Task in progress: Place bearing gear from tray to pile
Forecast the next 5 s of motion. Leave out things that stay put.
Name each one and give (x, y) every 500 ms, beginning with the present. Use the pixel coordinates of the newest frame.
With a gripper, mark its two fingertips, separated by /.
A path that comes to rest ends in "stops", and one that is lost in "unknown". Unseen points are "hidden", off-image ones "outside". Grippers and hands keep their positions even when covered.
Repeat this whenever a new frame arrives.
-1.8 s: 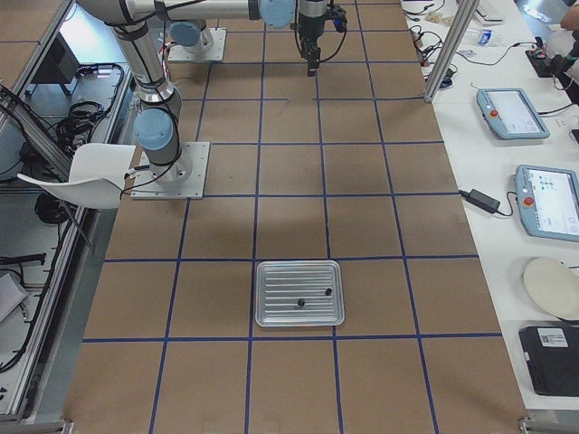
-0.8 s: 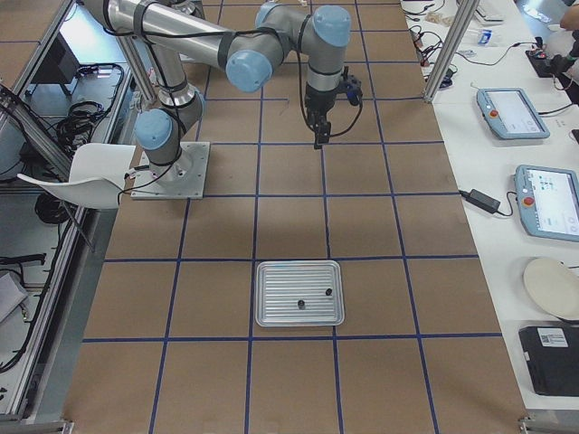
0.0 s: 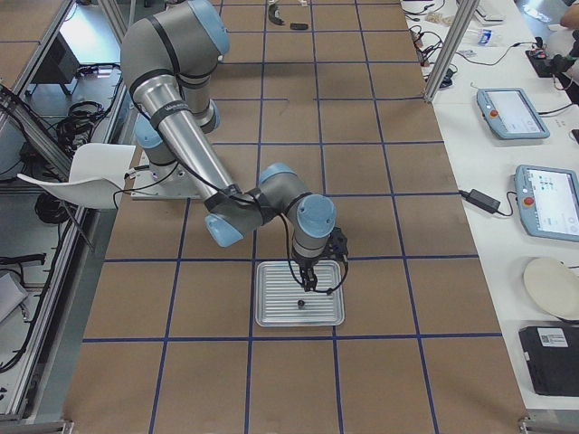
small black bearing gear: (300, 302) (300, 302) (300, 302) (300, 302) (300, 302) (300, 302) (301, 303) (309, 285) (327, 237) (328, 173) (318, 118)
robot's right gripper: (298, 255)/(305, 284) (301, 279)/(311, 305) (298, 286)/(309, 310) (297, 289)/(307, 310) (297, 293)/(305, 308) (299, 295)/(304, 307) (298, 298)/(302, 304) (302, 291)/(305, 298) (323, 234)/(325, 240) (328, 168)/(329, 173) (318, 108)/(318, 112)

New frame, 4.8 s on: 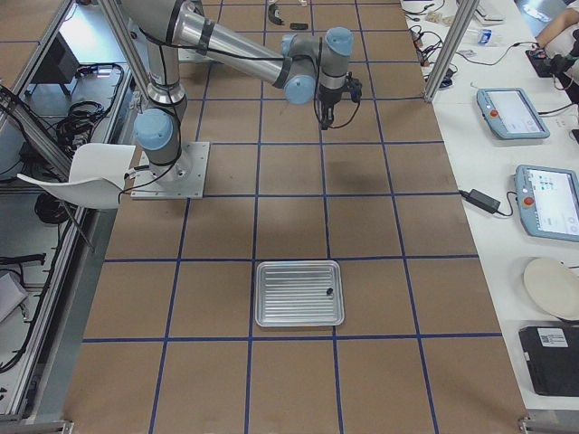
small black bearing gear: (324, 128) (308, 100) (298, 84) (298, 91) stops
robot's left gripper: outside outside outside outside outside (306, 2)/(308, 13) (312, 34)/(314, 46) (308, 56)/(308, 69) (302, 69)/(305, 83) (299, 81)/(303, 94) (295, 86)/(298, 96)
robot's right gripper: (324, 126)/(325, 131) (303, 86)/(303, 89) (297, 81)/(298, 85) (299, 86)/(300, 90) (317, 87)/(321, 103) (329, 129)/(332, 148) (323, 182)/(328, 205) (309, 237)/(321, 261) (308, 270)/(327, 291) (318, 281)/(339, 297) (321, 286)/(336, 297)

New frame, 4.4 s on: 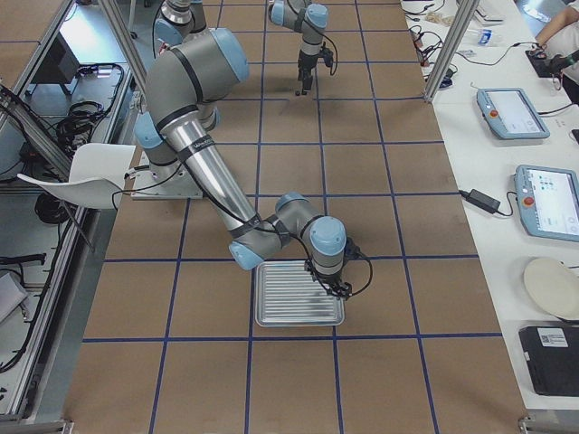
small black bearing gear: (298, 93) (298, 93) (298, 93) (300, 85) (309, 52) (318, 18) hidden hidden hidden hidden hidden
small black bearing gear: (328, 291) (328, 291) (328, 291) (328, 279) (329, 231) (329, 182) (322, 138) (314, 99) (311, 94) (308, 89) (307, 86)
robot's left gripper: (300, 79)/(303, 93) (296, 85)/(298, 96) (296, 88)/(297, 95) (299, 88)/(299, 91) (314, 62)/(315, 65) (320, 16)/(320, 19) outside outside (300, 7)/(300, 10) (296, 13)/(296, 15) (297, 11)/(296, 16)
robot's right gripper: (317, 280)/(339, 298) (320, 285)/(337, 297) (323, 289)/(332, 296) (326, 290)/(329, 292) (333, 253)/(336, 256) (330, 183)/(331, 187) (322, 129)/(323, 132) (314, 98)/(314, 100) (307, 83)/(306, 85) (308, 78)/(304, 87) (315, 78)/(312, 93)

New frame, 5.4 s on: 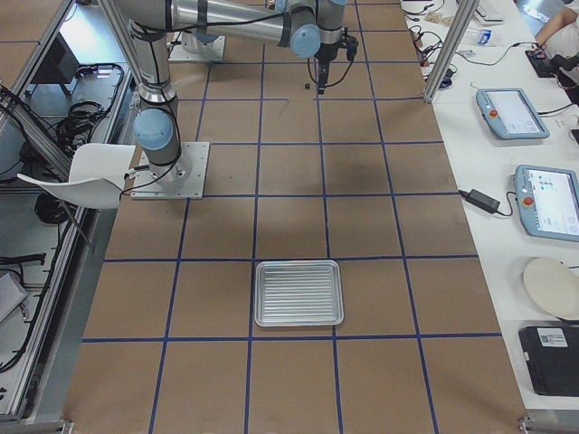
robot's left gripper: (301, 3)/(300, 12) outside/(316, 7) (323, 23)/(323, 34) (320, 56)/(319, 68) (314, 73)/(313, 85) (308, 78)/(307, 89) (307, 81)/(306, 88) (309, 82)/(308, 84) (324, 48)/(323, 50) outside outside
robot's right gripper: (321, 77)/(320, 93) (323, 52)/(323, 69) (335, 46)/(337, 63) (332, 53)/(336, 70) (325, 52)/(328, 69) (324, 56)/(326, 74) stops

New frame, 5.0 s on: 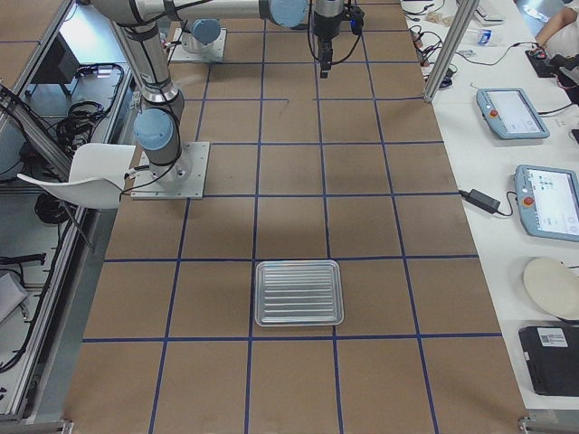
robot's left gripper: outside outside/(309, 1) (303, 8)/(303, 9) (300, 10)/(300, 12) (297, 12)/(297, 13) (296, 12)/(296, 13) (295, 11)/(295, 13) (296, 11)/(296, 14) (301, 4)/(301, 9) outside outside

